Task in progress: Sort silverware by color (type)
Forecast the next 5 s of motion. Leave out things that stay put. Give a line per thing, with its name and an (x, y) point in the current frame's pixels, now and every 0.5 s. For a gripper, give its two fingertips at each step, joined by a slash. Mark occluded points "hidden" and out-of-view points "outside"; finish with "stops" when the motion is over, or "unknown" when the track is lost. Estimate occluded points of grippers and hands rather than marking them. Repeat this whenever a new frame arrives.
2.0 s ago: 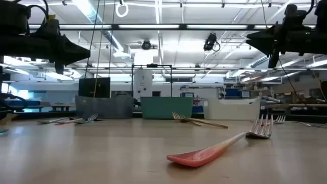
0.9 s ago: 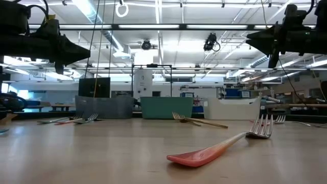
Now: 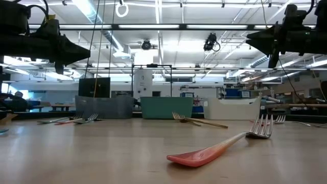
robot's left gripper: (90, 56)/(90, 53) (90, 56)/(90, 53) (90, 54)/(90, 51) (90, 54)/(90, 51) (88, 56)/(89, 53) (85, 55)/(86, 52) (83, 40)/(85, 37) (90, 27)/(92, 24) (68, 77)/(73, 75) (69, 93)/(74, 92) (117, 60)/(119, 56)
robot's right gripper: (247, 36)/(247, 41) (247, 36)/(247, 41) (247, 36)/(247, 41) (248, 35)/(247, 40) (253, 26)/(253, 31) (254, 28)/(254, 34) (256, 25)/(256, 30) outside (237, 13)/(240, 16) (229, 25)/(232, 28) (235, 57)/(236, 60)

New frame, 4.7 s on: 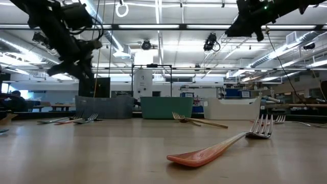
gold fork: (199, 121) (199, 121) (199, 121) (199, 121) (199, 121) (201, 121) (197, 112) (183, 89) (168, 66) (166, 86) hidden
robot's left gripper: (91, 83)/(95, 81) (122, 52)/(124, 47) (122, 52)/(124, 47) (122, 51)/(124, 47) (122, 51)/(124, 47) (122, 52)/(124, 47) (122, 52)/(123, 47) (122, 52)/(124, 48) stops
robot's right gripper: (225, 34)/(227, 37) (235, 65)/(237, 68) (204, 72)/(207, 77) (191, 93)/(196, 100) (192, 112)/(197, 116) (197, 121)/(203, 124) (208, 128)/(209, 128) (193, 97)/(193, 97) (170, 69)/(170, 69) (170, 90)/(171, 90) (176, 96)/(179, 95)

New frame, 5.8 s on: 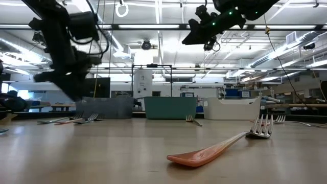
blue-handled fork: (59, 120) (60, 120) (63, 120) (64, 116) (77, 96) (95, 75) (101, 76) (103, 94) hidden hidden hidden
robot's left gripper: (74, 101)/(79, 100) (60, 110)/(67, 110) (62, 124)/(68, 124) (65, 120)/(66, 120) (79, 94)/(80, 94) (103, 69)/(103, 69) (106, 78)/(106, 78) (104, 94)/(104, 94) (104, 87)/(105, 89) (123, 58)/(124, 57) (135, 49)/(136, 47)
robot's right gripper: (183, 42)/(186, 43) (187, 49)/(189, 50) (188, 52)/(190, 53) (189, 54)/(191, 54) (189, 54)/(191, 54) (188, 53)/(191, 54) (186, 51)/(189, 53) (184, 49)/(186, 51) (186, 53)/(188, 55) (232, 61)/(234, 64) (279, 86)/(282, 87)

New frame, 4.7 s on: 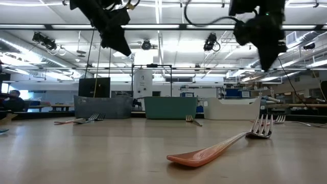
red-handled fork: (268, 121) (268, 121) (268, 121) (268, 121) (268, 121) (268, 121) (267, 121) (265, 121) (261, 121) (252, 121) (242, 121)
robot's left gripper: (129, 55)/(130, 53) (135, 48)/(137, 46) stops
robot's right gripper: (264, 69)/(267, 72) (291, 99)/(295, 99) (274, 108)/(273, 109) (244, 102)/(249, 105) (259, 107)/(268, 109) (269, 110)/(276, 111) (267, 121)/(275, 122) (266, 123)/(274, 124) (273, 126)/(274, 126) (254, 111)/(254, 111) (251, 110)/(255, 111)

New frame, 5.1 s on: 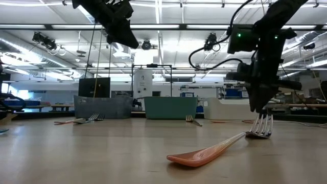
red-handled fork: (241, 121) (241, 121) (241, 120) (240, 120) (239, 120) (237, 118) (237, 116) (236, 113) (231, 106) (228, 102) (240, 113)
robot's right gripper: (252, 111)/(257, 112) (259, 112)/(266, 113) (262, 111)/(269, 111) (263, 119)/(270, 119) (262, 117)/(269, 118) (262, 117)/(268, 118) (265, 117)/(265, 117) (261, 109)/(261, 109) (255, 93)/(255, 93) (241, 72)/(241, 72) (239, 65)/(239, 66)

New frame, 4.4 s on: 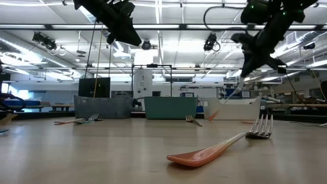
red-handled fork: (226, 101) (238, 111) (247, 120) (247, 120) (249, 119) (245, 110) (228, 85) (226, 88) (234, 101) hidden hidden
robot's left gripper: (139, 45)/(141, 43) (139, 44)/(141, 42) (139, 44)/(142, 42) (139, 44)/(142, 42) (139, 44)/(142, 42) (139, 44)/(142, 42) (138, 49)/(140, 47) (133, 63)/(136, 61) (126, 68)/(130, 66) (105, 75)/(110, 74) (93, 100)/(99, 98)
robot's right gripper: (242, 76)/(242, 76) (238, 64)/(238, 64) (243, 91)/(244, 92) (247, 114)/(247, 114) (251, 124)/(250, 124) (244, 111)/(244, 111) (216, 61)/(217, 61) (224, 89)/(224, 89) (232, 99)/(232, 97) (229, 76)/(230, 74) (227, 69)/(228, 67)

